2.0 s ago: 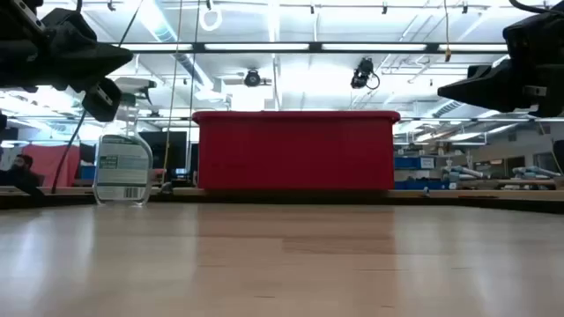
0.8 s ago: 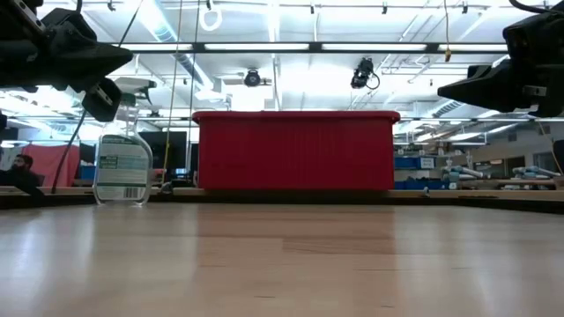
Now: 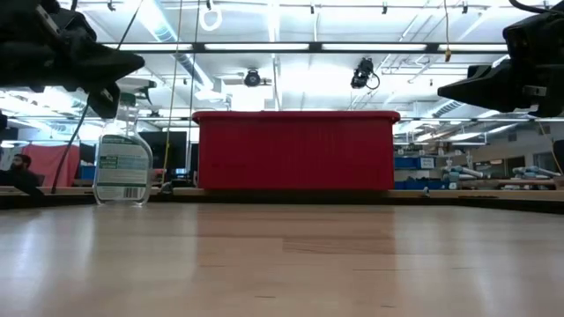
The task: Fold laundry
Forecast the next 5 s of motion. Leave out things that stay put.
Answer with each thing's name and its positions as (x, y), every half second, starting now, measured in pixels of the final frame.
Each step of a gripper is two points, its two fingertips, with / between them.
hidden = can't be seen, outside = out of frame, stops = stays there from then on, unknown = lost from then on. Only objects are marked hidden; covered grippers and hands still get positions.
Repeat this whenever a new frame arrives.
robot's left gripper: (143, 62)/(143, 60) (149, 81)/(149, 80) (150, 99)/(149, 98) (169, 63)/(169, 62) (178, 22)/(178, 18) (188, 84)/(190, 65) (212, 86)/(217, 70) (213, 84)/(222, 73) (203, 96)/(213, 85) (203, 96)/(213, 86) (204, 68)/(211, 57)
robot's right gripper: (438, 96)/(436, 95) (437, 94)/(435, 93) (443, 60)/(441, 61) (428, 108)/(428, 112) (415, 115)/(415, 119) (357, 41)/(360, 55) (329, 74)/(341, 88) (307, 95)/(318, 101) (287, 121)/(295, 126) (290, 115)/(291, 116) (304, 29)/(304, 29)

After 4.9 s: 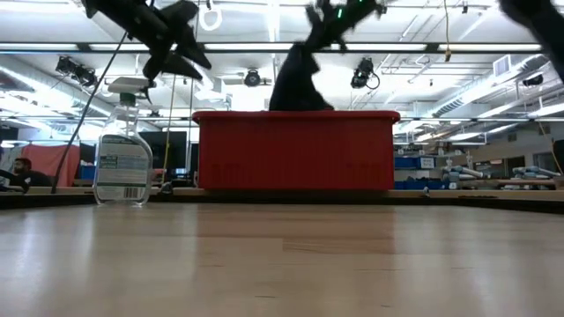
dark blue shorts: (298, 107) (319, 59) (404, 99) (457, 129) (409, 155) (360, 182) (321, 203) (320, 202) (318, 201) (308, 179) (299, 145)
robot's left gripper: (204, 77)/(212, 67) (201, 37)/(199, 19) (185, 22)/outside outside (172, 89)/(182, 69) (235, 148)/(246, 136) (251, 182)/(253, 182) (255, 200)/(255, 200) (261, 195)/(261, 195) (259, 119)/(259, 119) (244, 58)/(244, 58)
robot's right gripper: (300, 46)/(301, 46) outside outside outside (310, 116)/(317, 125) (342, 130)/(356, 141) (354, 166)/(375, 178) (343, 199)/(370, 213) (351, 215)/(356, 218) (365, 162)/(366, 163) (372, 60)/(372, 61)

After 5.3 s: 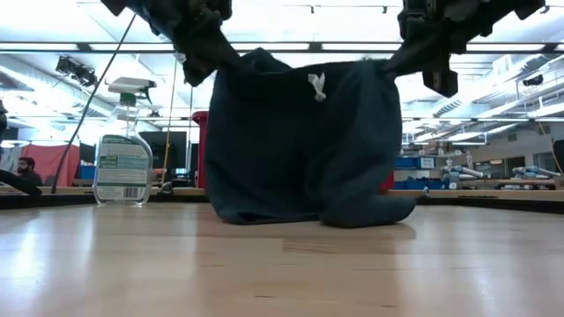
dark blue shorts: (304, 141) (327, 107) (285, 148) (237, 199) (238, 208) (246, 209) (284, 216) (322, 222) (320, 222) (319, 223) (314, 218)
robot's left gripper: (244, 68)/(244, 68) outside (226, 10)/(227, 9) (195, 154)/(202, 152) (168, 168)/(180, 166) (166, 169)/(172, 167) (169, 148)/(176, 135) (152, 123)/(120, 124) (178, 176)/(142, 185) (177, 219)/(156, 226) (115, 229)/(114, 229)
robot's right gripper: (382, 75)/(383, 77) outside (386, 87)/(386, 88) (334, 148)/(349, 159) (248, 142)/(261, 158) (218, 211)/(233, 220) (401, 173)/(395, 175) (420, 147)/(409, 166) (348, 138)/(348, 167) (353, 156)/(352, 184) (394, 278)/(394, 280)

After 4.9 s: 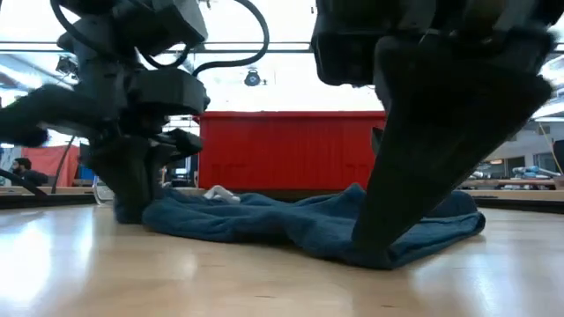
dark blue shorts: (317, 223) (300, 197) (282, 172) (278, 192) (278, 200) (280, 202) (293, 206) (309, 210) (324, 214) (350, 235) (350, 237)
robot's left gripper: (136, 227)/(135, 227) outside (176, 102)/(176, 101) (199, 156)/(200, 156) (198, 164)/(202, 159) (201, 169)/(204, 157) (194, 204)/(186, 201) (218, 139)/(219, 128) (137, 181)/(141, 169) (119, 165)/(127, 152) (136, 202)/(152, 187)
robot's right gripper: (382, 270)/(380, 273) (554, 75)/(552, 77) (408, 118)/(408, 118) (368, 164)/(369, 164) (369, 170)/(383, 174) (389, 207)/(404, 213) (443, 145)/(465, 182) (349, 165)/(367, 183) (420, 217)/(437, 230) (331, 103)/(352, 140) (271, 121)/(287, 144)

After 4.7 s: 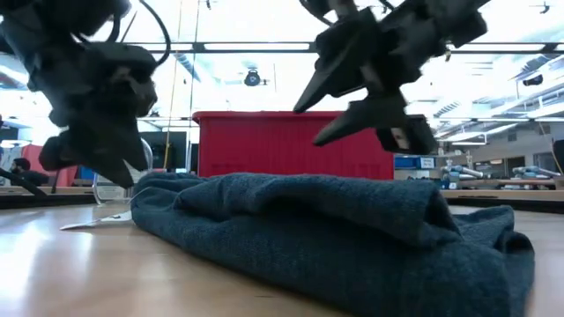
dark blue shorts: (348, 236) (351, 238) (356, 237) (362, 237) (359, 236) (333, 231) (312, 226) (318, 228) (323, 229) (309, 208) (290, 180)
robot's left gripper: (132, 186)/(146, 169) (156, 197)/(170, 180) (148, 188)/(161, 166) (113, 190)/(128, 168) (63, 192)/(85, 170) (108, 185)/(130, 167) (128, 186)/(156, 161) (147, 214)/(175, 196) (196, 213)/(201, 209) (240, 51)/(241, 49) (249, 12)/(247, 8)
robot's right gripper: (294, 116)/(313, 145) (265, 125)/(281, 148) (248, 179)/(268, 208) (224, 189)/(243, 219) (227, 219)/(228, 221) (229, 182)/(229, 182) (237, 179)/(238, 180) (223, 168)/(224, 169) (262, 198)/(263, 198) (278, 76)/(279, 76) (280, 75)/(280, 76)

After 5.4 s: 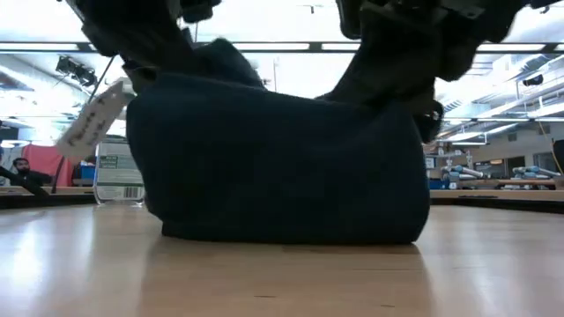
dark blue shorts: (275, 158) (272, 155) (229, 147) (152, 187) (117, 216) (115, 216) (107, 220) (101, 225) (101, 225) (101, 225) (101, 232)
robot's left gripper: (210, 92)/(207, 85) (252, 81)/(252, 76) (180, 45)/(173, 39) (51, 132)/outside (134, 50)/outside (206, 123)/(197, 81) outside outside (84, 69)/outside (30, 134)/outside outside
robot's right gripper: (318, 132)/(318, 133) (289, 122)/(293, 127) (313, 87)/(327, 125) (324, 161)/(341, 178) (317, 171)/(332, 183) (316, 170)/(333, 184) (343, 158)/(354, 176) (331, 156)/(340, 172) (316, 143)/(324, 162) (298, 162)/(306, 169) (295, 179)/(311, 193)

